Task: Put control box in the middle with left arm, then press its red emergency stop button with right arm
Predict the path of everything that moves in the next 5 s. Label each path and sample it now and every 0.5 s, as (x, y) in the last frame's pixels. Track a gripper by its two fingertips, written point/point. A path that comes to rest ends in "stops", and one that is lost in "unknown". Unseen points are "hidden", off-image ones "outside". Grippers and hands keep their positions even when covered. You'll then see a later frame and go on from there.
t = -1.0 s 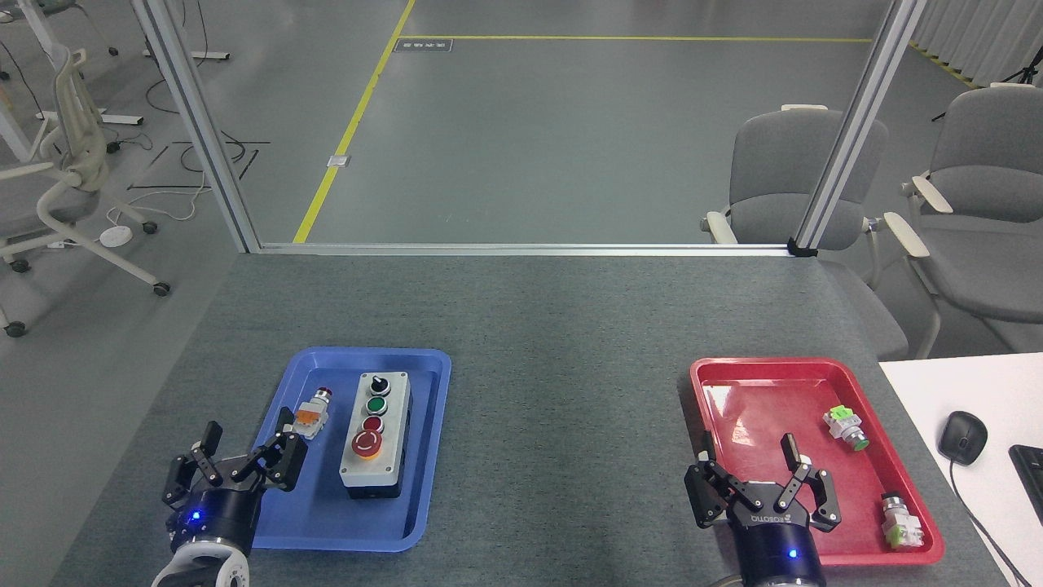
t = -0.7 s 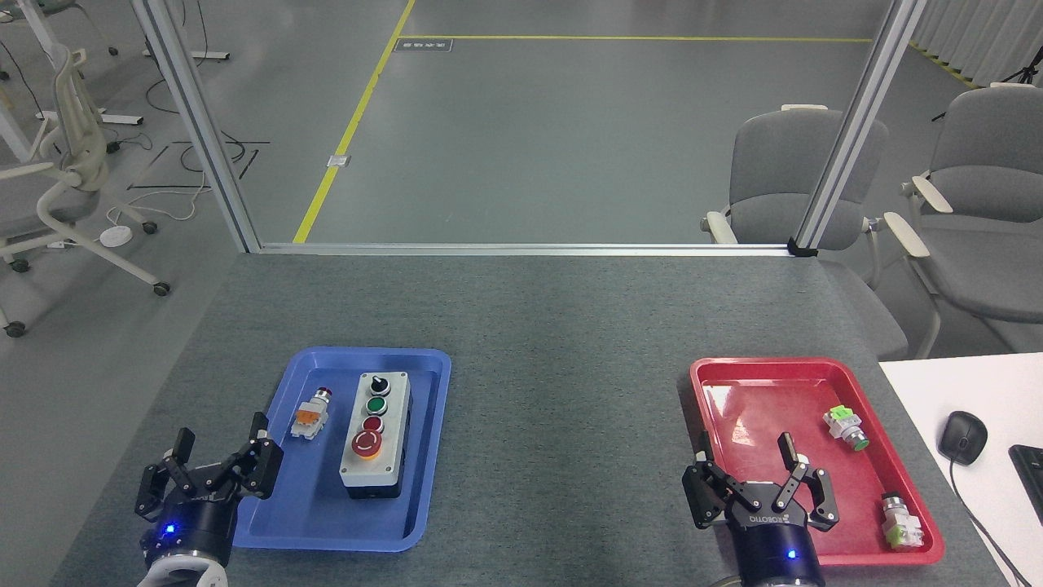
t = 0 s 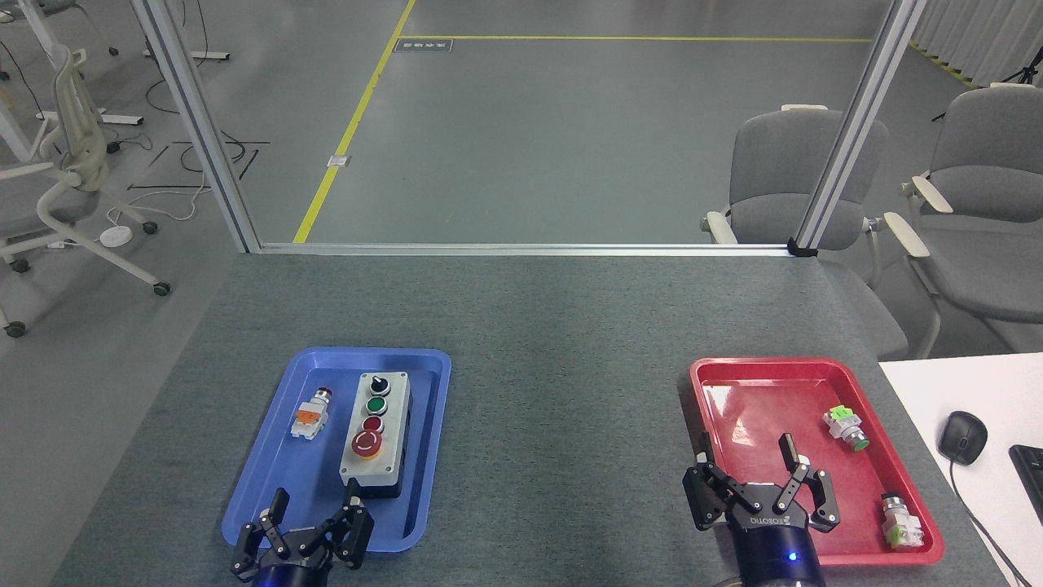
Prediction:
grey control box with buttons: (375, 432) (375, 432) (375, 432) (375, 432) (375, 432) (373, 422) (434, 384) (560, 389) (606, 442) (609, 452) (601, 454)
robot's left gripper: (279, 490)/(344, 479) (330, 490)/(394, 486) (335, 481)/(398, 477) (336, 462)/(398, 457) (343, 457)/(401, 451) (370, 445)/(370, 445) (412, 395)/(412, 395) (550, 407)/(550, 407) (593, 458)/(593, 458) (579, 461)/(611, 478) (560, 459)/(611, 487)

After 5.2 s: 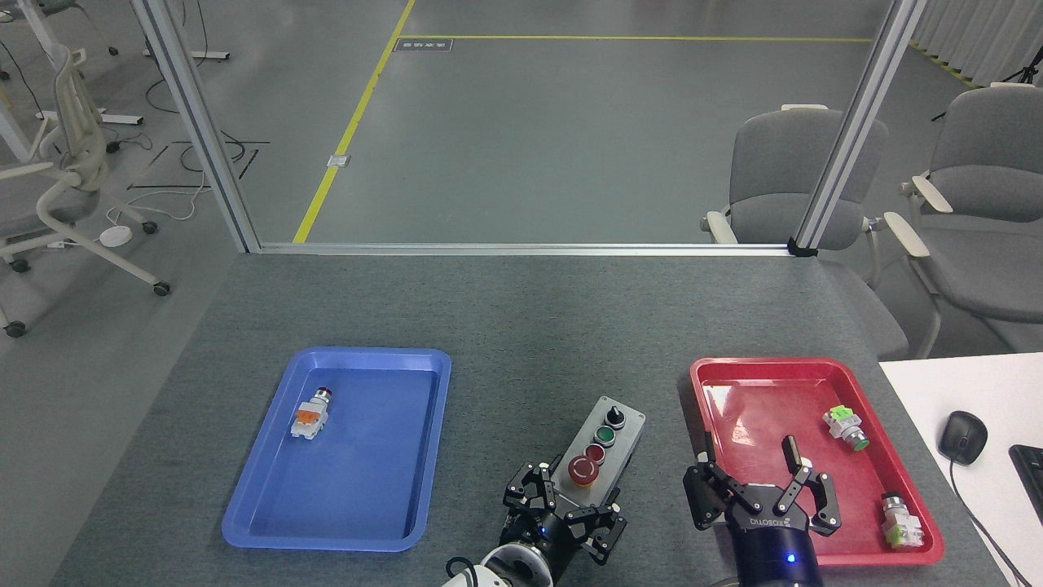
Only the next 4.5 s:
robot's left gripper: (559, 458)/(612, 486) (556, 463)/(613, 492) (494, 478)/(552, 506) (336, 418)/(401, 432) (202, 403)/(271, 391) (192, 384)/(261, 370) (190, 382)/(259, 368) (194, 405)/(262, 390) (226, 426)/(290, 409) (229, 426)/(293, 409)
robot's right gripper: (782, 438)/(708, 435) (780, 437)/(706, 435) (746, 430)/(709, 429) (697, 432)/(697, 432) (616, 434)/(616, 434) (573, 457)/(573, 457) (572, 464)/(572, 464) (612, 423)/(605, 424) (720, 437)/(650, 437) (765, 441)/(693, 439)

